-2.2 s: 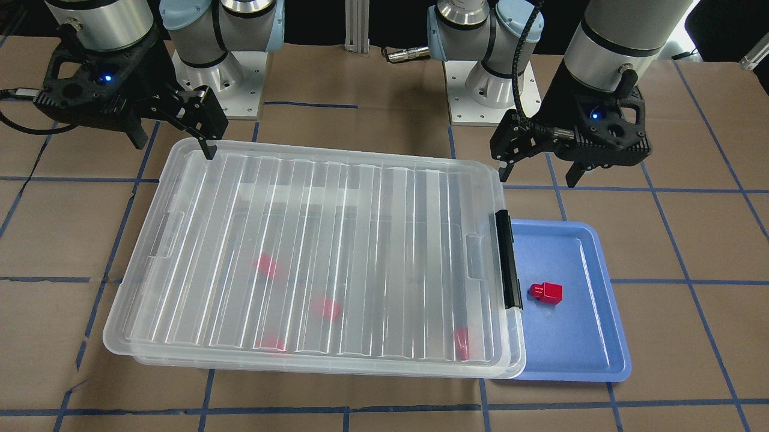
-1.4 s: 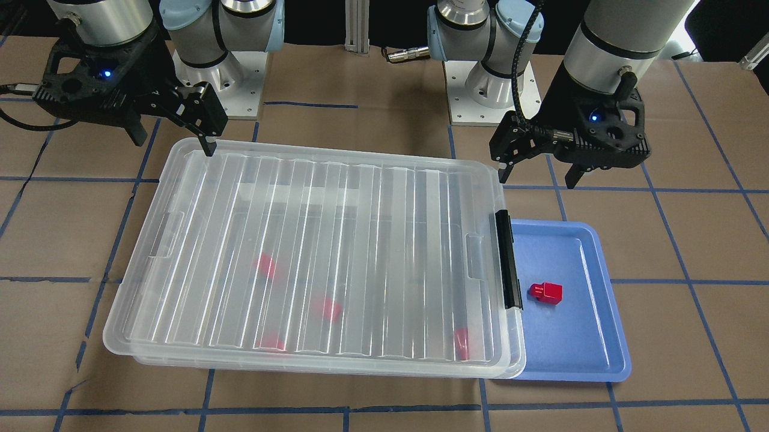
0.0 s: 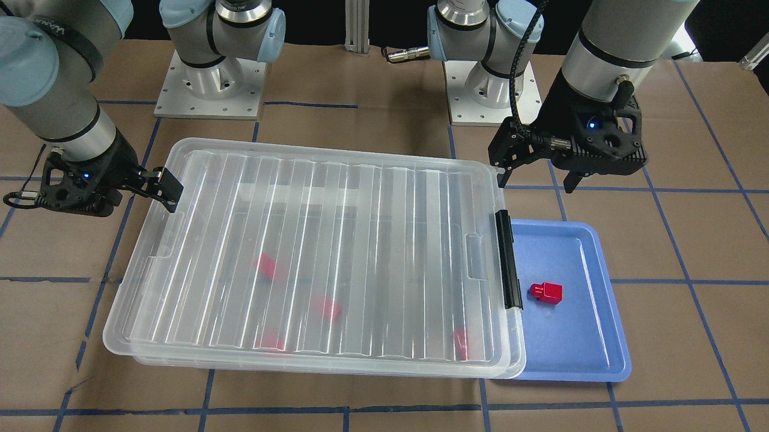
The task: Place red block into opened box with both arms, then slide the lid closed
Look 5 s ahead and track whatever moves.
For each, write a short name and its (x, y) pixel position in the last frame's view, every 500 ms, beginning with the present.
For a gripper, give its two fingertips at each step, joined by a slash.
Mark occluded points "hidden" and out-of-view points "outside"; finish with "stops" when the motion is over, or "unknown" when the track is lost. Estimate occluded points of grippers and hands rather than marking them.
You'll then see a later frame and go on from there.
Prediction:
clear ribbed plastic lid: (322, 254) (316, 254) (310, 253) (284, 253) (259, 252) (237, 250) (215, 249) (205, 248) stops
robot's left gripper: (563, 188)/(502, 183) (563, 189)/(502, 183) (564, 189)/(503, 183) (564, 189)/(503, 183) (563, 190)/(502, 183) (563, 196)/(504, 172) (561, 211)/(516, 170) (600, 217)/(567, 169) (597, 245)/(579, 196) (580, 300)/(566, 256) (556, 316)/(547, 275)
robot's right gripper: (172, 207)/(120, 201) (163, 208)/(110, 204) (154, 210)/(99, 208) (128, 212)/(72, 210) (100, 210)/(44, 205) (74, 205)/(18, 200) (52, 200)/outside (42, 196)/outside (72, 197)/(9, 189) (158, 176)/(92, 168) (224, 157)/(162, 152)

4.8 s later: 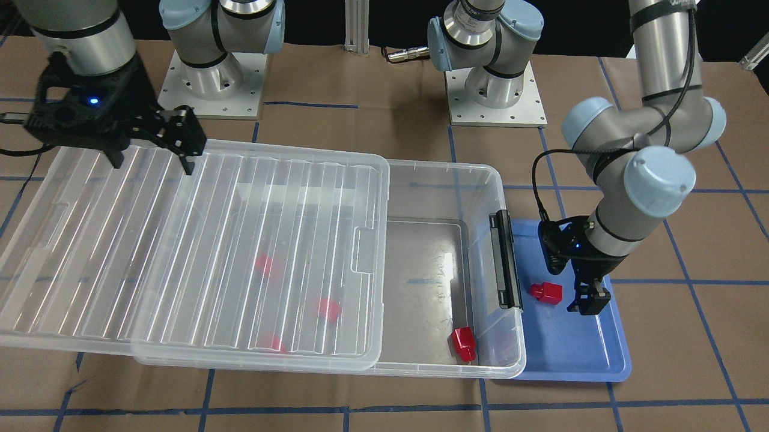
red block: (546, 293) (550, 289) (555, 286) (560, 282) (529, 265) (496, 247) (466, 251) (438, 273) (431, 279) (428, 283) (424, 286)
robot's left gripper: (566, 311)/(555, 270) (551, 316)/(544, 277) (548, 309)/(547, 289) (563, 292)/(561, 276) (575, 244)/(570, 226) (523, 244)/(517, 227) (459, 251)/(456, 234) (441, 279)/(439, 262) (426, 288)/(425, 271) (430, 295)/(426, 258) (444, 263)/(435, 220)
robot's right gripper: (206, 166)/(142, 160) (222, 155)/(160, 150) (214, 157)/(152, 151) (218, 158)/(157, 154) (216, 158)/(155, 154) (209, 157)/(147, 152) stops

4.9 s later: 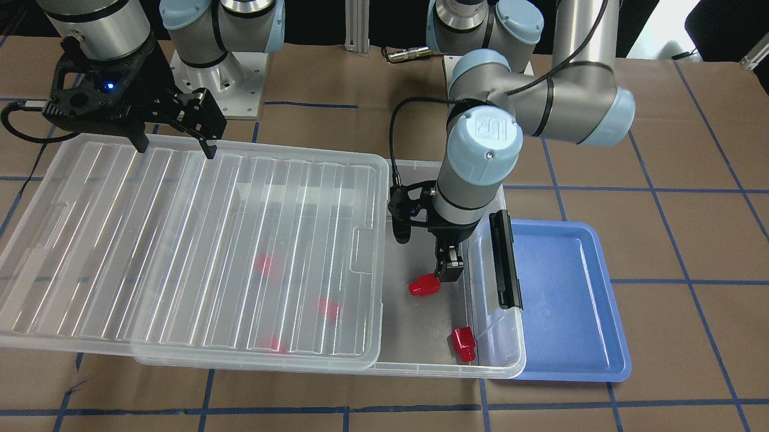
clear ribbed plastic lid: (203, 248) (203, 248) (203, 248) (203, 248) (203, 248) (204, 248) (210, 249) (227, 249) (245, 250) (263, 252) (281, 254)
robot's left gripper: (441, 269)/(434, 226) (467, 229)/(444, 185) (514, 198)/(467, 165) (548, 161)/(490, 142) (572, 148)/(512, 138) (574, 147)/(514, 144) stops
robot's right gripper: (210, 154)/(148, 148) (194, 159)/(132, 152) (92, 172)/(30, 166) (8, 188)/outside outside (6, 207)/outside (41, 198)/outside (59, 198)/(9, 190) (73, 201)/(22, 195) (90, 203)/(37, 200) (110, 206)/(57, 204)

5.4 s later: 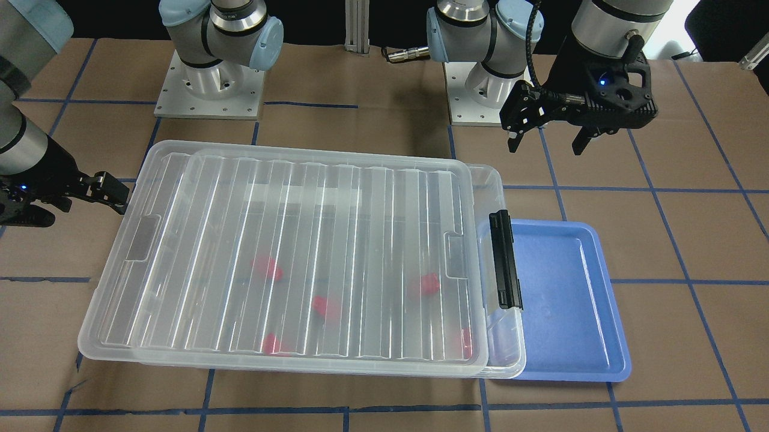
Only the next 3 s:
clear ribbed plastic lid: (297, 256) (310, 256) (324, 256) stops
robot's right gripper: (124, 209)/(72, 207) (145, 210)/(93, 209) (129, 211)/(72, 210) (137, 181)/(71, 178) (205, 155)/(140, 149) (218, 153)/(153, 148) (216, 154)/(151, 149)

